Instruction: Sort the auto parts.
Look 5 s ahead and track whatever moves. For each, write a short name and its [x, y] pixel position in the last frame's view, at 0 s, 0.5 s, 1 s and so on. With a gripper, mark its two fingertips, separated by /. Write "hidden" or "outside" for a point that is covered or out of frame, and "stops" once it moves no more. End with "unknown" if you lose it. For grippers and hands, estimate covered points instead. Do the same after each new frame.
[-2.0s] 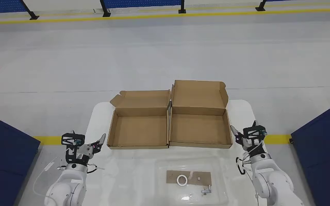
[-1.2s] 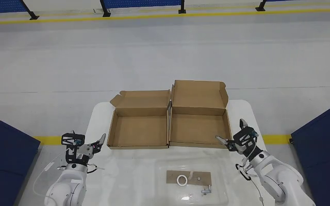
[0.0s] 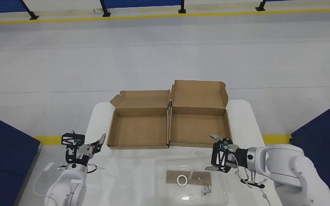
right gripper: [205, 168]/[210, 135] [203, 174]/[204, 142] [201, 184]/[199, 152] [198, 187]/[195, 156] [200, 196]/[198, 169] [200, 195]/[198, 169] [202, 196]/[200, 175] [203, 196]/[201, 177] [203, 196]/[201, 179] [204, 196]/[202, 182] [205, 195]/[204, 186]

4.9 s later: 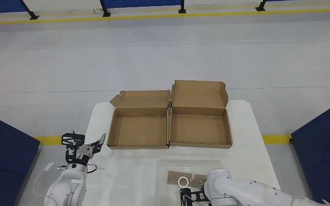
L-shaped metal part: hidden hidden hidden hidden hidden hidden hidden hidden [202, 188] [202, 184] [196, 175]
right gripper: [205, 196]/[204, 185] [205, 194]/[205, 188] [205, 194]/[205, 189] [205, 194]/[204, 190] [205, 193]/[204, 189] [207, 192]/[206, 188] [205, 193]/[204, 188] [201, 191]/[202, 187] [200, 189]/[201, 185] [201, 185]/[201, 181] [197, 176]/[196, 171]

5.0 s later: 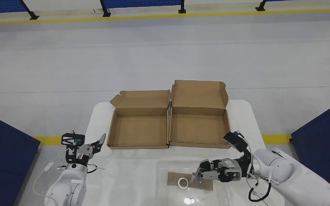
L-shaped metal part: [196, 175] [197, 170] [207, 157] [204, 162] [210, 163] [216, 162] [237, 150] [257, 141] [266, 134] [238, 147] [256, 149]
right gripper: [197, 176]/[196, 171] [199, 171]/[198, 167] [210, 156]/[207, 153] [208, 160]/[205, 157] [215, 161]/[211, 158] [222, 159]/[218, 156] [243, 145]/[237, 144] [265, 136]/[257, 136] [271, 129]/[263, 130] [246, 143]/[238, 142] [263, 144]/[255, 144]

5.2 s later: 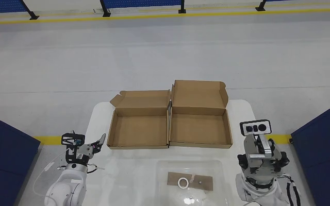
L-shaped metal part: [263, 149] [255, 152] [249, 151] [250, 150] [236, 159] [219, 167] [216, 149] [215, 129] [215, 124] [212, 119] hidden
right gripper: [270, 144]/[262, 145] [261, 147]/[253, 147] [256, 147]/[248, 147] [257, 145]/[249, 145] [243, 155]/[237, 153] [224, 165]/[221, 162] [217, 148]/[217, 145] [214, 130]/[216, 126] [214, 125]/[216, 121] [211, 119]/[214, 117] [210, 121]/[214, 119]

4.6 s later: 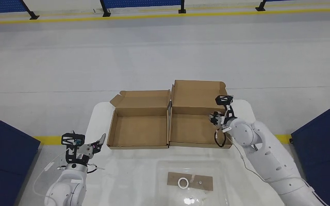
L-shaped metal part: [212, 117] hidden hidden hidden hidden hidden hidden hidden [214, 128] stops
right gripper: [210, 118]/[213, 116] [210, 122]/[214, 119] [211, 125]/[215, 123] [211, 128]/[216, 127] [209, 127]/[219, 126] [199, 122]/[225, 118] [190, 124]/[214, 111] [189, 144]/[204, 121] [187, 158]/[196, 131] [190, 173]/[195, 144] [196, 189]/[195, 158]

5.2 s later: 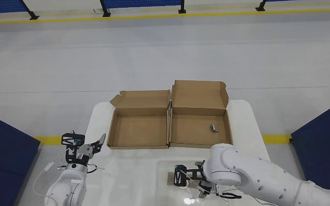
small metal nut: hidden hidden hidden hidden hidden hidden hidden hidden [192, 191] [193, 177] [204, 161]
right gripper: [198, 195]/[195, 164] [199, 196]/[196, 167] [200, 195]/[195, 169] [200, 189]/[198, 175] [200, 184]/[200, 180] [200, 184]/[200, 180] [201, 184]/[201, 180] [197, 185]/[197, 181] [193, 190]/[193, 187] [194, 178]/[194, 175] [206, 162]/[205, 159]

